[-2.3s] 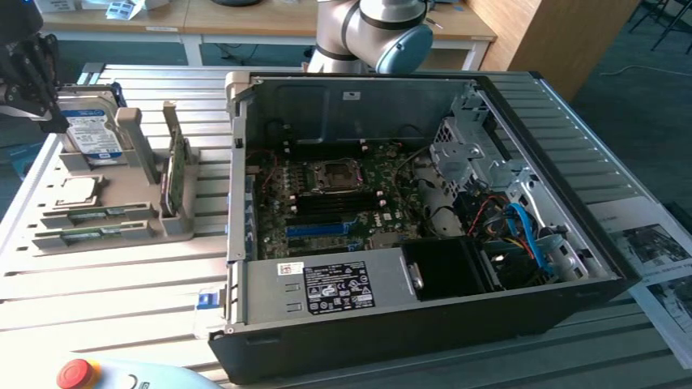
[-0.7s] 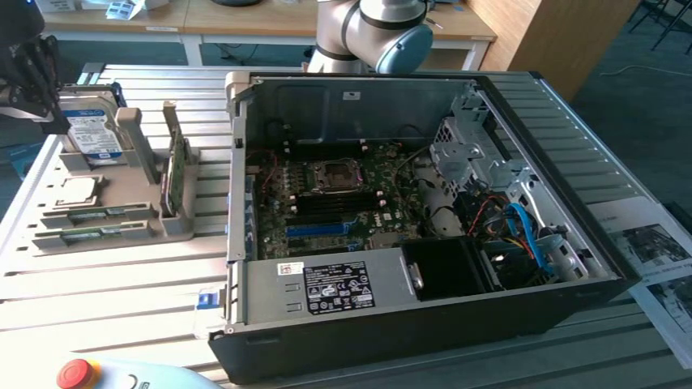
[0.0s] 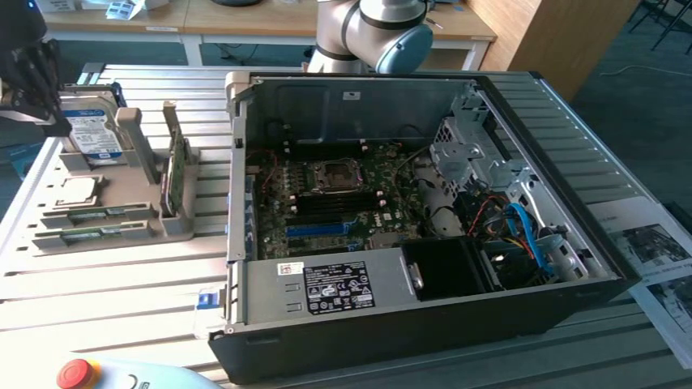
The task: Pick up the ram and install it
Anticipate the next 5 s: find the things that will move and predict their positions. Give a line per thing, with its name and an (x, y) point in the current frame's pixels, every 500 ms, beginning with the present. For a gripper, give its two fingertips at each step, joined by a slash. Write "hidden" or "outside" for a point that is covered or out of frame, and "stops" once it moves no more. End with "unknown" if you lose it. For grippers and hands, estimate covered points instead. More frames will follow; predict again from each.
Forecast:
gripper: (63, 136)/(63, 137) (64, 139)/(64, 139) (65, 141)/(65, 141) (67, 143)/(67, 143) (68, 146)/(68, 146) (70, 148)/(70, 148) (72, 151)/(72, 151) stops

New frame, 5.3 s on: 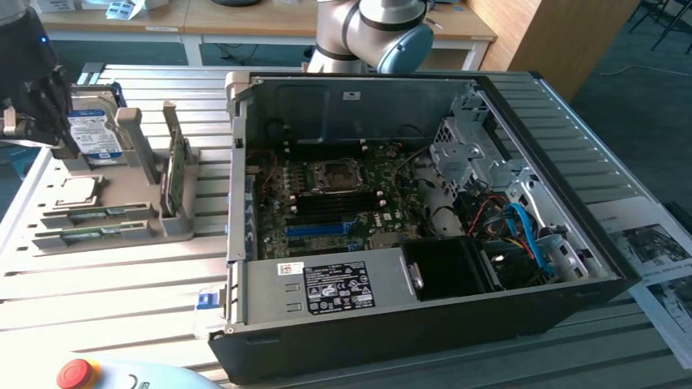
gripper: (71, 158)/(71, 158) (69, 161)/(69, 162) (68, 165)/(68, 165) (66, 169)/(66, 169) (66, 169)/(66, 169) (67, 170)/(67, 171) (69, 174)/(69, 174) (71, 177)/(71, 177) (73, 180)/(73, 180) (75, 182)/(75, 183) (76, 185)/(76, 185)

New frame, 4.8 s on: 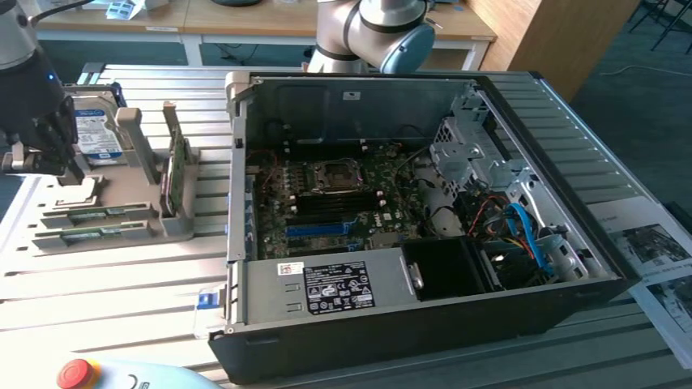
gripper: (76, 184)/(76, 184) (77, 186)/(77, 186) (78, 188)/(78, 188) (79, 189)/(79, 189) (79, 189)/(79, 189) (79, 190)/(79, 190) (78, 193)/(78, 193) (77, 197)/(76, 197) stops

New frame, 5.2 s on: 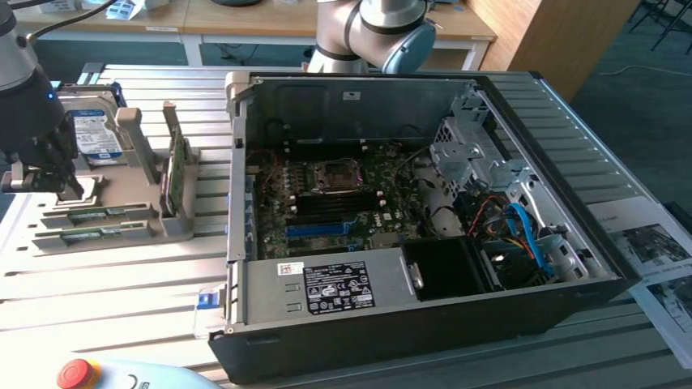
gripper: (76, 198)/(76, 199) (77, 195)/(74, 203) (77, 195)/(74, 203) (78, 195)/(75, 203) (79, 197)/(76, 205) (80, 199)/(77, 207) (81, 200)/(78, 209) (83, 202)/(80, 211) stops

